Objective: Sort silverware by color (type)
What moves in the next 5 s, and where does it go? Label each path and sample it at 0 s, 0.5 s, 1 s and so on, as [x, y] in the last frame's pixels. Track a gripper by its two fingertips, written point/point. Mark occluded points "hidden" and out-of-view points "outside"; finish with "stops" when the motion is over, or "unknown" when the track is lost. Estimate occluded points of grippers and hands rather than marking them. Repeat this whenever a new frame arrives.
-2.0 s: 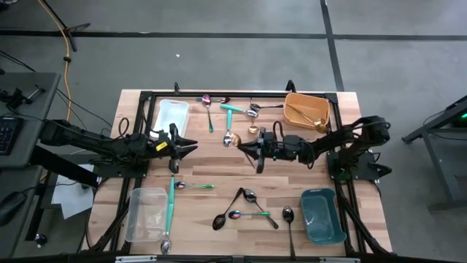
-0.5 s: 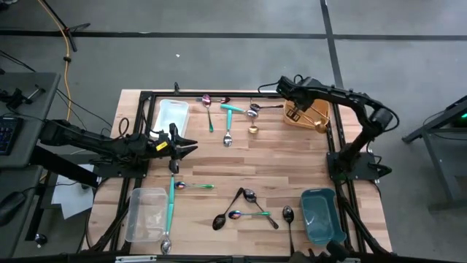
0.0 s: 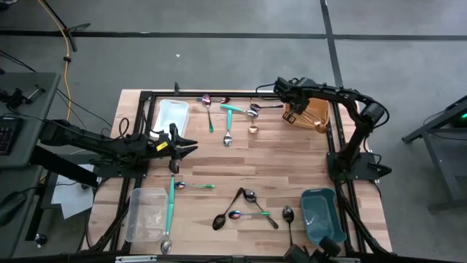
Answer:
robot's left gripper: [198, 143]/[198, 147] [198, 143]/[198, 147] [198, 144]/[198, 148] [198, 143]/[198, 147] [198, 143]/[198, 147] [200, 148]/[200, 152] [196, 171]/[196, 180] [190, 181]/[189, 190] [186, 180]/[186, 189] stops
robot's right gripper: [300, 110]/[300, 109] [303, 113]/[305, 110] [266, 128]/[267, 126] [261, 148]/[260, 145] [258, 146]/[258, 143] stops

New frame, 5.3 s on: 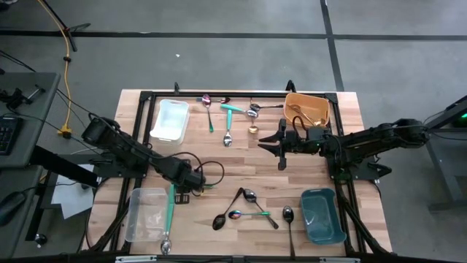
iridescent spoon: [193, 186] [199, 174] [217, 149] [221, 145] [222, 143] [218, 138] [193, 112] [176, 111] [174, 118] [173, 122] [171, 124]
robot's left gripper: [185, 182]/[185, 186] [195, 171]/[195, 172] [219, 151]/[219, 151] [223, 147]/[223, 147] [223, 145]/[223, 145] [223, 143]/[223, 144] [194, 105]/[194, 105] [168, 117]/[168, 117] [169, 123]/[169, 123] [168, 123]/[171, 125] [185, 100]/[190, 104]

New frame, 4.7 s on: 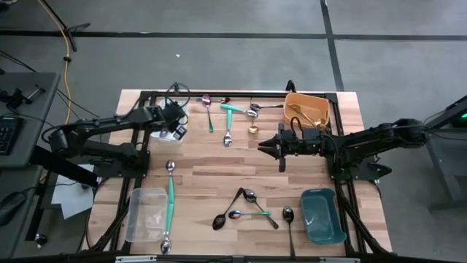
iridescent spoon: [209, 112] [209, 112] [209, 112] [209, 112] [209, 112] [209, 112] [209, 112] [209, 112] [209, 112] [212, 105] [215, 102]
robot's left gripper: [171, 118]/[174, 121] [193, 95]/[198, 99] [211, 98]/[216, 102] [212, 109]/[217, 111] [205, 108]/[211, 108] [209, 112]/[214, 112] [207, 111]/[212, 111] [206, 114]/[212, 114] [209, 113]/[210, 114] [209, 107]/[210, 107] [209, 105]/[209, 106]

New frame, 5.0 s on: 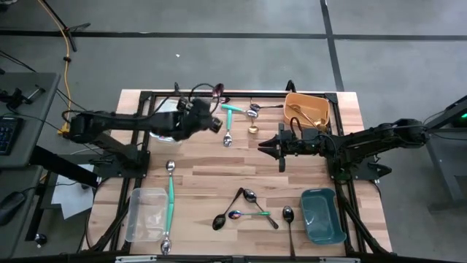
iridescent spoon: [215, 102] [210, 120] [208, 131] [204, 123] [189, 108] [175, 107] [174, 112] [173, 118] [174, 126] stops
robot's left gripper: [209, 105]/[209, 106] [213, 138]/[213, 138] [205, 136]/[205, 136] [204, 135]/[204, 135] [191, 109]/[191, 109] [168, 117]/[169, 117] [170, 118]/[170, 119] [169, 115]/[170, 116] [171, 113]/[175, 115] [200, 119]/[205, 125] [201, 123]/[205, 129]

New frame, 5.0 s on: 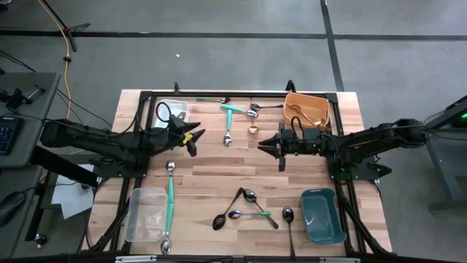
teal-handled silver spoon: [228, 129] [228, 129] [228, 129] [228, 129] [228, 129] [228, 129] [227, 127] [220, 125] [213, 137] [204, 140] [199, 142]
robot's left gripper: [201, 123]/[205, 129] [216, 108]/[221, 114] [224, 113]/[230, 117] [223, 119]/[230, 122] [225, 119]/[231, 121] [226, 122]/[232, 125] [227, 122]/[230, 124] [222, 117]/[224, 118] [213, 139]/[214, 141] [204, 141]/[205, 143] [204, 141]/[204, 143]

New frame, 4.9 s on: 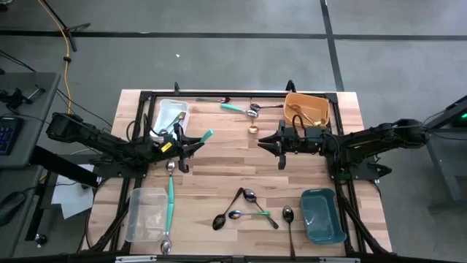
teal-handled silver spoon: [199, 142] [199, 142] [199, 142] [199, 142] [199, 142] [200, 142] [200, 143] [208, 145] [217, 147] [224, 149] [231, 150]
robot's left gripper: [204, 141]/[204, 143] [204, 141]/[205, 143] [204, 141]/[205, 143] [204, 141]/[205, 143] [204, 141]/[205, 143] [204, 141]/[205, 143] [204, 141]/[205, 143] [206, 142]/[207, 144] [226, 146]/[226, 148] [228, 148]/[229, 150] [235, 151]/[235, 153]
robot's right gripper: [258, 144]/[258, 141] [258, 144]/[258, 141] [258, 144]/[258, 141] [258, 144]/[258, 141] [258, 144]/[258, 141] [258, 144]/[258, 141] [258, 144]/[258, 141] [258, 150]/[258, 147] [244, 146]/[245, 142] [232, 148]/[233, 139] [233, 149]/[233, 139]

